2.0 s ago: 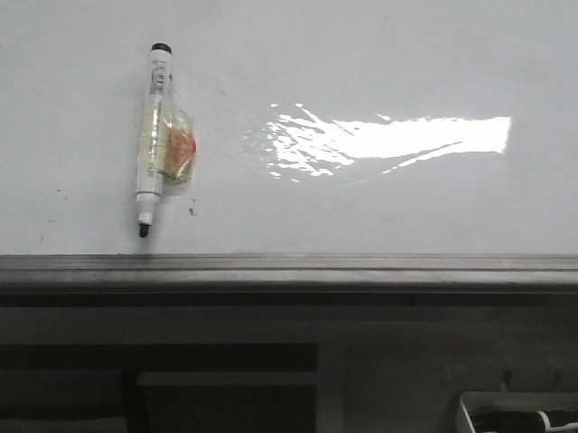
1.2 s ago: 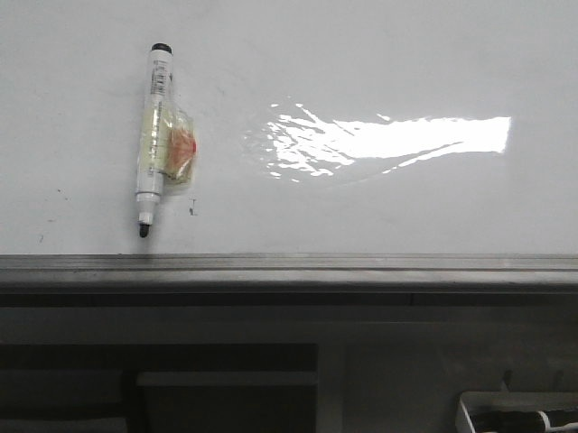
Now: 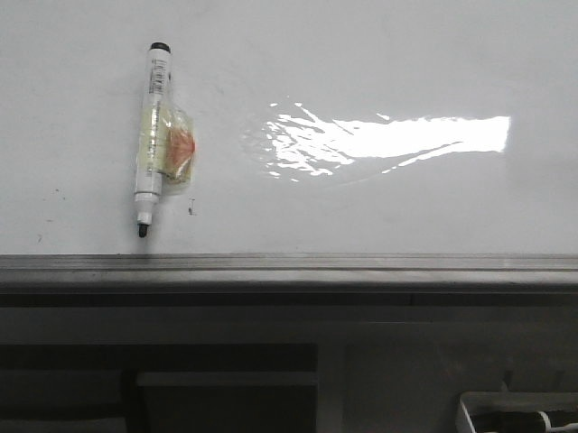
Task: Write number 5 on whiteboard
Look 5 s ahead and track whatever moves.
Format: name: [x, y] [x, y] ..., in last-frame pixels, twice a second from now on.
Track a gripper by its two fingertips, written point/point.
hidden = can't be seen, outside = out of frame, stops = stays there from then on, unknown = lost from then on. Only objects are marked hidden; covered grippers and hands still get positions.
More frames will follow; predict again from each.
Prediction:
white marker with taped red magnet: [157, 139] [157, 139] [157, 139] [157, 139] [217, 69] [274, 108] [274, 103] [272, 100] [269, 103] [262, 128] [297, 57]
left gripper: outside outside [101, 133]/[46, 159] [180, 205]/[134, 218] [195, 164]/[173, 157] [191, 211]/[192, 161] [194, 205]/[194, 154] [195, 205]/[194, 152] [193, 215]/[191, 161] [203, 206]/[199, 126] outside
right gripper: outside outside outside outside outside [497, 50]/[515, 0] [320, 77]/[368, 28] [210, 104]/[270, 61] [214, 104]/[253, 79] [218, 128]/[253, 103] [284, 55]/[306, 45]

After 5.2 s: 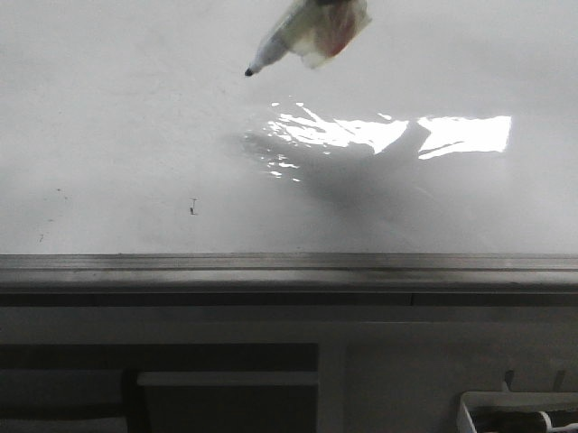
white marker with taped red magnet: [322, 3] [321, 28] [321, 52] [328, 75] [367, 87] [364, 71] [299, 12] [333, 0] [334, 12] [352, 12] [375, 7]
right gripper: [327, 0]/[341, 0] [319, 24]/[336, 18] [311, 49]/[331, 36] [313, 71]/[335, 53] [350, 85]/[373, 66] [350, 70]/[372, 55] [292, 12]/[312, 9] [326, 0]/[346, 0] [323, 5]/[345, 0] [341, 4]/[364, 0] [365, 1]/[389, 0]

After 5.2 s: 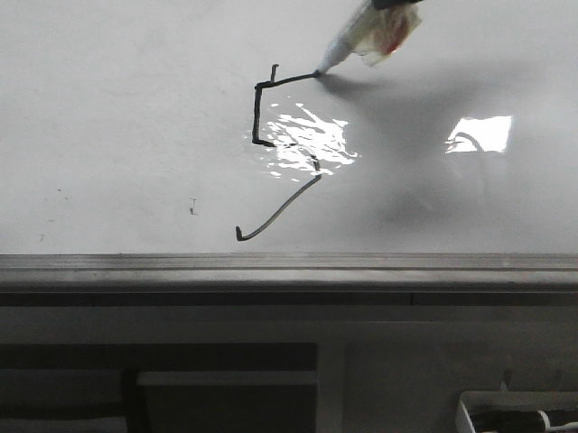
white marker with taped red magnet: [384, 5] [323, 3] [262, 2] [212, 1] [206, 9] [201, 16] [185, 17] [149, 17] [170, 65] [178, 63] [176, 83]
left gripper: outside outside outside [89, 55]/[51, 8] [137, 97]/[103, 47] [185, 138]/[155, 87] [201, 129]/[168, 101] [182, 79]/[151, 91] [198, 120]/[165, 129] [208, 117]/[164, 130] [241, 103]/[154, 129]
right gripper: [374, 0]/[399, 0] [315, 0]/[345, 0] [255, 0]/[291, 0] [208, 1]/[248, 0] [209, 3]/[246, 0] [209, 6]/[244, 0] [206, 0]/[253, 0] outside outside outside outside

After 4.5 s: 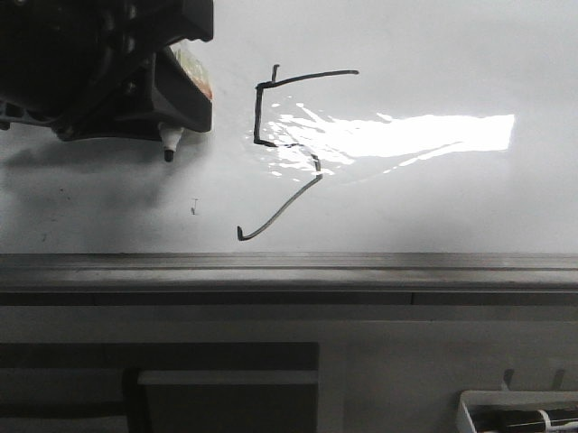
white marker with taped red magnet: [178, 63] [176, 83] [178, 88] [178, 88] [178, 88] [183, 88] [181, 88] [178, 88] stops
left gripper: [208, 117]/[164, 130] [241, 103]/[154, 129] outside outside outside outside outside outside outside outside outside

